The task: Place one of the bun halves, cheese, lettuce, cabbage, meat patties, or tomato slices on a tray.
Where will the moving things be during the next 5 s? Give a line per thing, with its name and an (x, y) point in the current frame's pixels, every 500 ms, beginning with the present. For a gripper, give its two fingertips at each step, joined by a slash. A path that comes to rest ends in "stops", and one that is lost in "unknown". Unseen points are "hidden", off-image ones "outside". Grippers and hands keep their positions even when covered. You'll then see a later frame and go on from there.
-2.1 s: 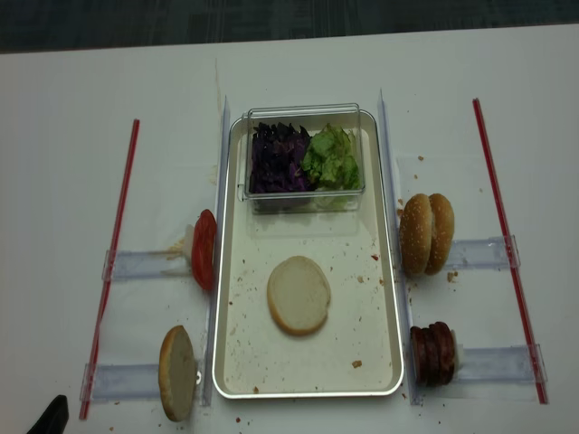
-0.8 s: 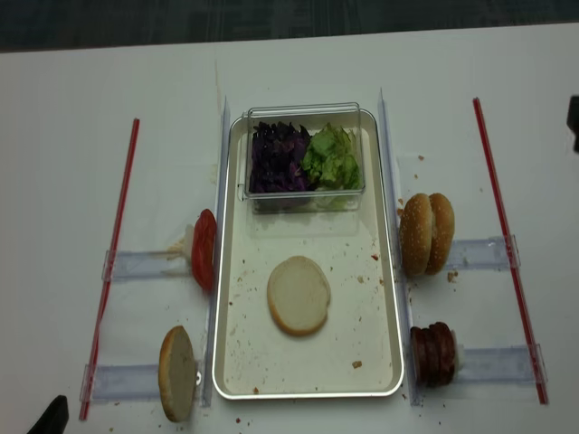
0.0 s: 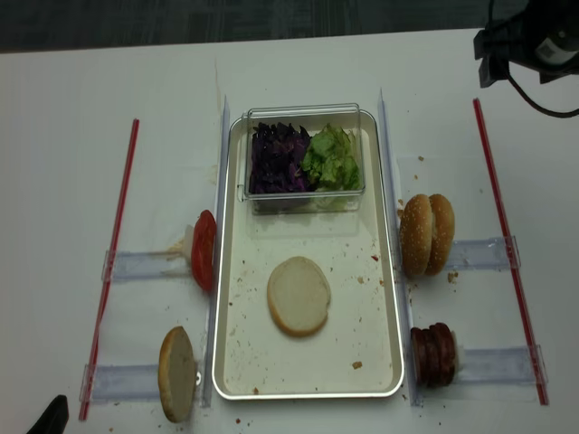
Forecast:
right gripper: (483, 87)/(543, 83) (468, 126)/(522, 122) (455, 129)/(508, 122) (393, 143)/(443, 124) (334, 181)/(380, 152) (323, 190)/(372, 158) (318, 185)/(366, 155) (314, 178)/(359, 151) (312, 182)/(352, 157) (321, 176)/(342, 164) (325, 174)/(337, 167)

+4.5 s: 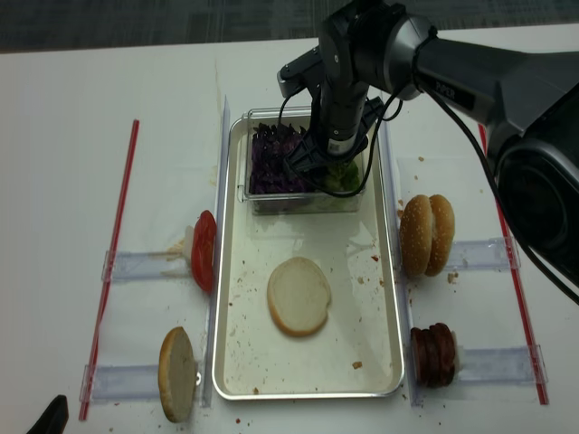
green lettuce leaf: (334, 163) (334, 164) (332, 159) (329, 144) (325, 131) (318, 124) (303, 99) (288, 99) (263, 123) (284, 171) (297, 266)
right gripper: (321, 176)/(342, 164) (325, 174)/(337, 166) (326, 163)/(333, 159) (323, 140)/(330, 137) (320, 120)/(327, 117) (317, 115)/(324, 113) (306, 86)/(313, 83) (288, 85)/(295, 82) (264, 104)/(271, 101) (284, 151)/(291, 148) (296, 245)/(304, 242)

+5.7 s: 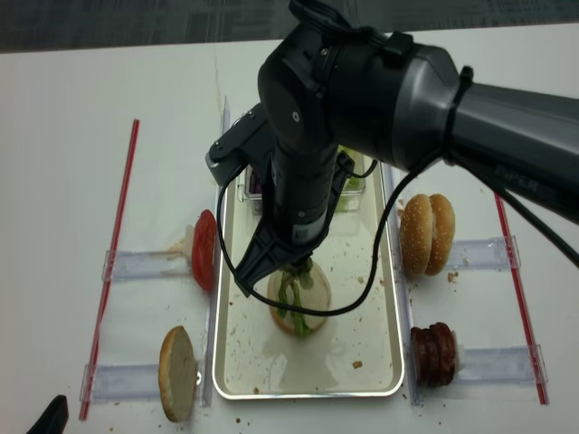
green lettuce leaf: (296, 290) (297, 295) (297, 301) (298, 302) (302, 299) (305, 297) stops
right gripper: (293, 271)/(300, 268) (294, 286)/(301, 282) (294, 300)/(301, 296) (294, 304)/(301, 299) (279, 313)/(312, 286) (274, 323)/(320, 280) (279, 330)/(326, 276) (273, 303)/(320, 246) (259, 273)/(311, 211) (273, 234)/(327, 177) (303, 190)/(359, 140)

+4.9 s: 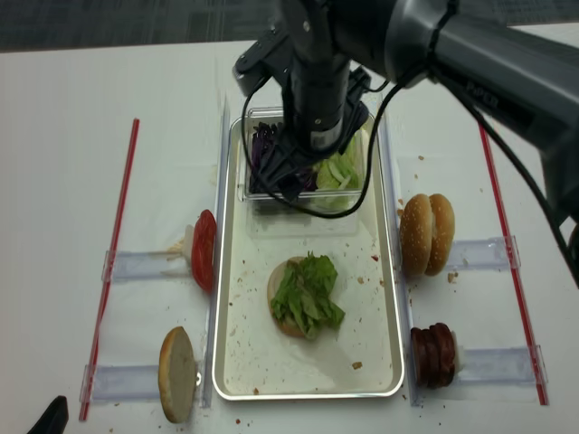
right gripper: (291, 200)/(347, 147) (365, 136)/(422, 102) (432, 103)/(495, 84) (460, 92)/(525, 76) (483, 79)/(552, 65) (518, 103)/(576, 92) (565, 185)/(577, 175) outside outside outside outside

